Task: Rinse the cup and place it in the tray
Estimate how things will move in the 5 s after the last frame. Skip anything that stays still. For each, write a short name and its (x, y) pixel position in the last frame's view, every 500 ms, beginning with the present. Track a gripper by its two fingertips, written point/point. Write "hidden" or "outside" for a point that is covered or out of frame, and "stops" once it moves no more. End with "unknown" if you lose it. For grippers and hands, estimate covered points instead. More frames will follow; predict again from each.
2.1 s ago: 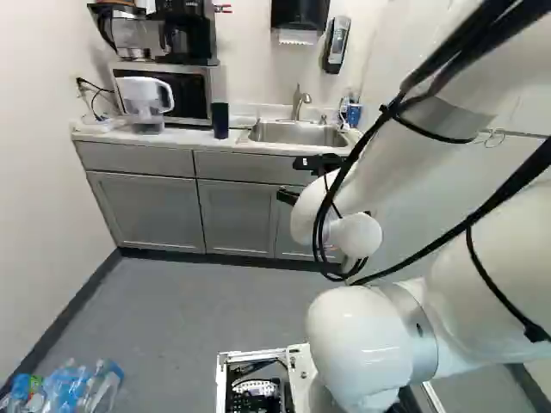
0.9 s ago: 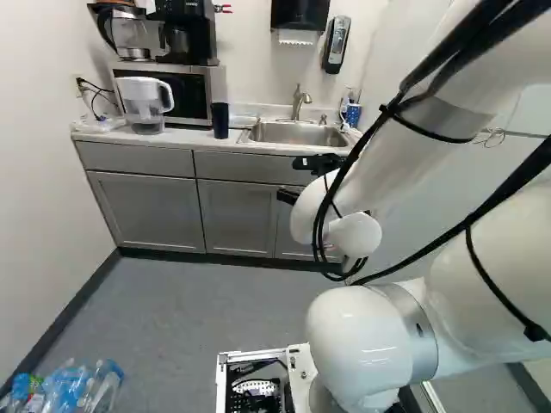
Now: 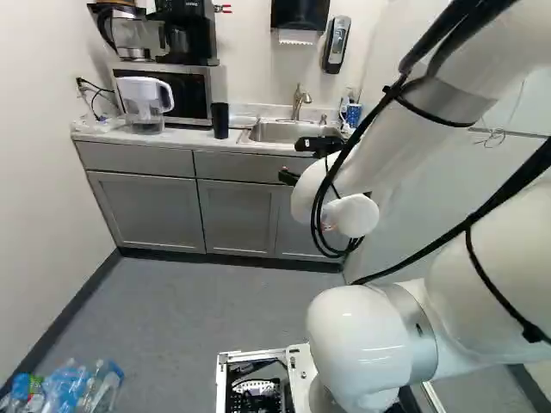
black robot gripper: (284, 169)/(326, 174) (286, 159)/(328, 163) (288, 151)/(330, 155) (289, 142)/(332, 146) (291, 133)/(335, 137) (293, 124)/(337, 128) (295, 117)/(339, 120) (297, 111)/(341, 114) (297, 105)/(342, 108) (298, 99)/(344, 102) (300, 92)/(345, 95)

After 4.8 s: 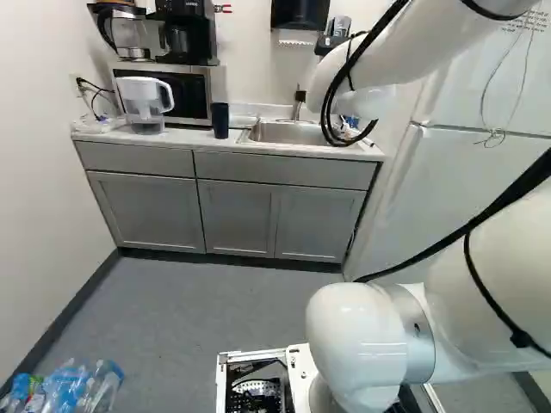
metal faucet handle: (298, 90) (298, 90) (298, 90) (298, 90) (298, 90) (298, 90) (298, 90) (303, 91) (308, 91) (313, 92) (318, 94)
black robot gripper: (299, 95)/(344, 98) (301, 87)/(347, 90) (304, 79)/(350, 83) (307, 71)/(353, 74) stops

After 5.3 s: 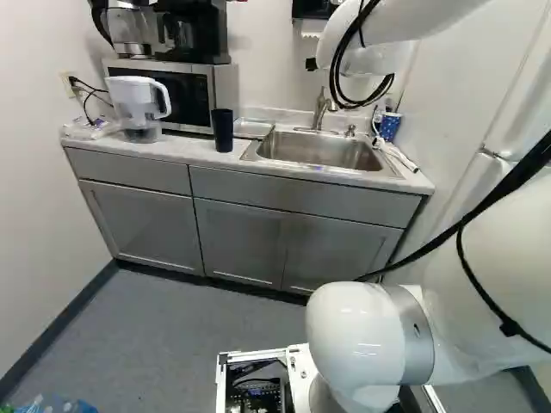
black robot gripper: (310, 67)/(356, 71) (310, 67)/(356, 71) (310, 67)/(356, 71) (310, 67)/(355, 70) (309, 67)/(354, 70) (308, 69)/(352, 73) (305, 75)/(348, 78) (302, 81)/(344, 84) (300, 87)/(340, 89) (298, 89)/(339, 92) (296, 92)/(337, 95)

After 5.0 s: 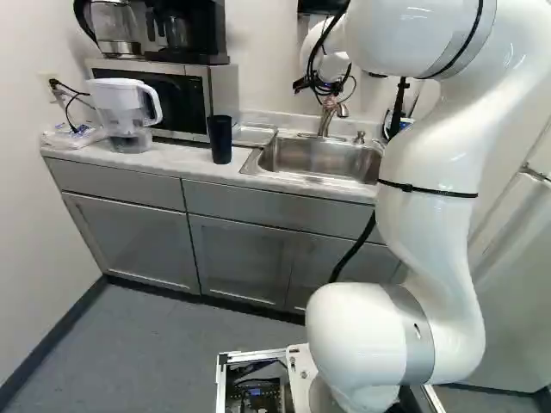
black robot gripper: (296, 92)/(337, 95) (295, 91)/(335, 94) (295, 88)/(334, 91) (296, 87)/(335, 89) (297, 86)/(336, 88) (296, 85)/(335, 88) (292, 86)/(332, 88) (288, 86)/(329, 89) (290, 93)/(331, 96) (292, 103)/(335, 106) (295, 112)/(339, 115)

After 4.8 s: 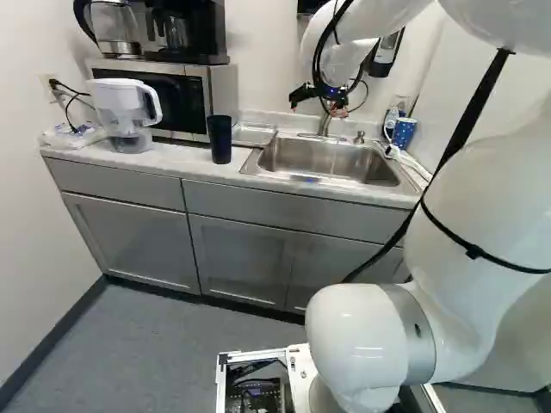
black robot gripper: (294, 109)/(337, 112) (296, 117)/(340, 120) (296, 117)/(340, 120) (296, 117)/(340, 120) (296, 117)/(340, 120) (291, 117)/(335, 120) (280, 117)/(325, 119) (266, 116)/(312, 119) (251, 116)/(298, 119) (236, 117)/(284, 118) (220, 118)/(271, 118)

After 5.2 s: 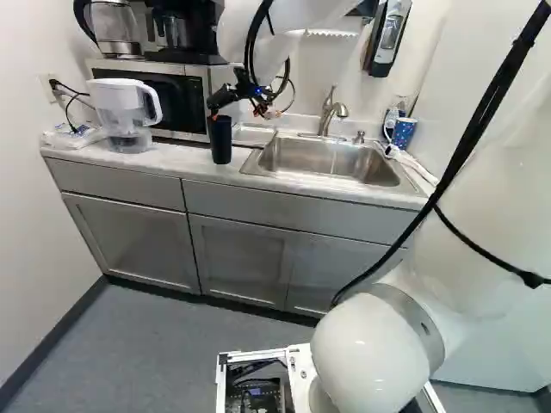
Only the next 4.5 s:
black robot gripper: (214, 118)/(265, 118) (203, 119)/(255, 117) (199, 121)/(251, 120) (198, 128)/(250, 126) (197, 131)/(248, 131) (196, 133)/(247, 134) (196, 135)/(246, 136) (196, 136)/(246, 137) stops

